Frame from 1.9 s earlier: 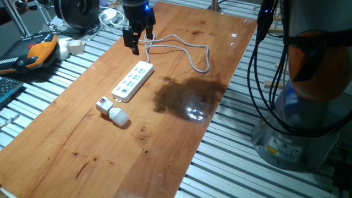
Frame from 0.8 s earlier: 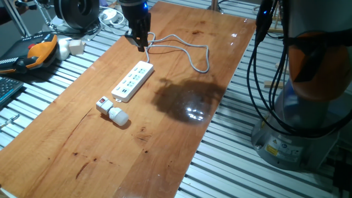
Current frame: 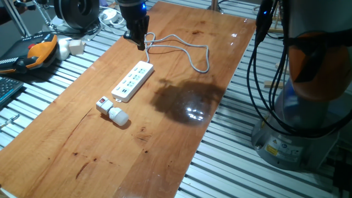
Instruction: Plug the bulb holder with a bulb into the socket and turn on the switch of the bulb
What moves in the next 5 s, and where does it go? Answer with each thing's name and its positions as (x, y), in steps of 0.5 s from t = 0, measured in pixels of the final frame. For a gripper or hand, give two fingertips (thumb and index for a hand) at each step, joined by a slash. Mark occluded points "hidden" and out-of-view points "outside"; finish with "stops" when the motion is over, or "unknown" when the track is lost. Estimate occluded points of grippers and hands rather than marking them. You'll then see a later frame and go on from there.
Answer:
white bulb holder with bulb: (113, 111) (113, 111) (113, 111) (113, 111) (109, 106) (100, 92) (101, 78) (104, 70) (107, 71) stops
human hand: outside outside outside (64, 100)/(70, 109) (91, 100)/(96, 108) (89, 90)/(94, 96) (92, 78)/(97, 82) (95, 70)/(100, 75) (97, 71)/(101, 75) (98, 71)/(103, 76) (92, 73)/(99, 78)
gripper: (141, 48)/(141, 48) (138, 54)/(138, 54) (134, 64)/(134, 64) (134, 70)/(134, 70) (135, 74)/(135, 74) (133, 72)/(133, 72) (133, 72)/(133, 72) (133, 71)/(133, 71) (132, 70)/(132, 70) stops

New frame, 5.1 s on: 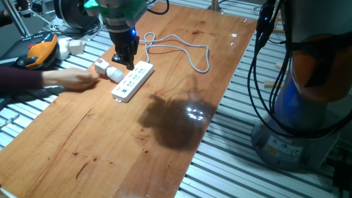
white bulb holder with bulb: (109, 71) (116, 66) (116, 65) (115, 65) (111, 63) (113, 65) stops
human hand: (91, 73)/(98, 79) (42, 76)/(46, 82) (66, 57)/(70, 62) (107, 64)/(112, 64) (106, 56)/(108, 66) (107, 60)/(111, 71) (108, 60)/(112, 71) (86, 65)/(96, 73) (13, 66)/(18, 69) outside outside
gripper: (131, 67)/(131, 67) (128, 65)/(128, 65) (127, 63)/(127, 63) (127, 62)/(127, 62) (128, 52)/(128, 52) (128, 53)/(128, 53) (128, 53)/(128, 53) (128, 54)/(128, 54) (130, 59)/(130, 59) (127, 56)/(127, 56) (127, 51)/(127, 51)

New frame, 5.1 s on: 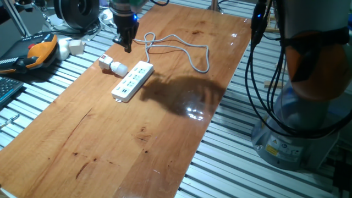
gripper: (129, 50)/(129, 50) (130, 50)/(130, 50) (129, 50)/(129, 50) (129, 50)/(129, 50) (129, 50)/(129, 50) (129, 50)/(129, 50) (119, 46)/(119, 46) (110, 45)/(110, 45) stops

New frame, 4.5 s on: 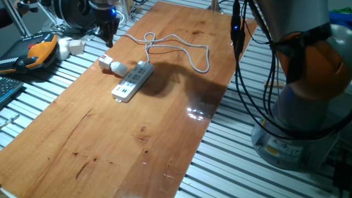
gripper: (109, 46)/(109, 46) (108, 45)/(108, 45) (103, 41)/(103, 41) (102, 44)/(105, 42) (98, 45)/(107, 39) (95, 47)/(108, 36) (94, 47)/(108, 35) (98, 52)/(108, 43) (99, 57)/(108, 47) (100, 59)/(108, 49) (100, 60)/(109, 50)

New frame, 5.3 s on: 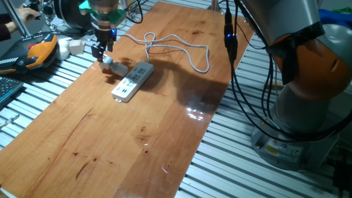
gripper: (100, 61)/(109, 51) (99, 61)/(108, 52) (100, 60)/(107, 54) (99, 61)/(108, 52) (99, 61)/(108, 52) (99, 63)/(107, 53) (99, 65)/(107, 55) (99, 66)/(107, 57) stops

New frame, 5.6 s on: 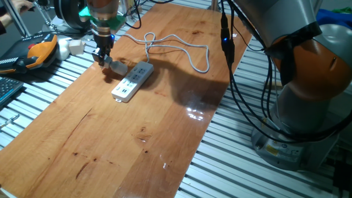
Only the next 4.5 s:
white bulb holder with bulb: (113, 65) (113, 61) (113, 57) (112, 57) (112, 57) (120, 57) (125, 57) (128, 58) stops
gripper: (101, 64)/(106, 59) (99, 58)/(104, 52) (99, 57)/(105, 51) (99, 57)/(105, 51) (99, 57)/(105, 51) (107, 57)/(113, 51) (115, 57)/(120, 51) (117, 58)/(122, 53) stops

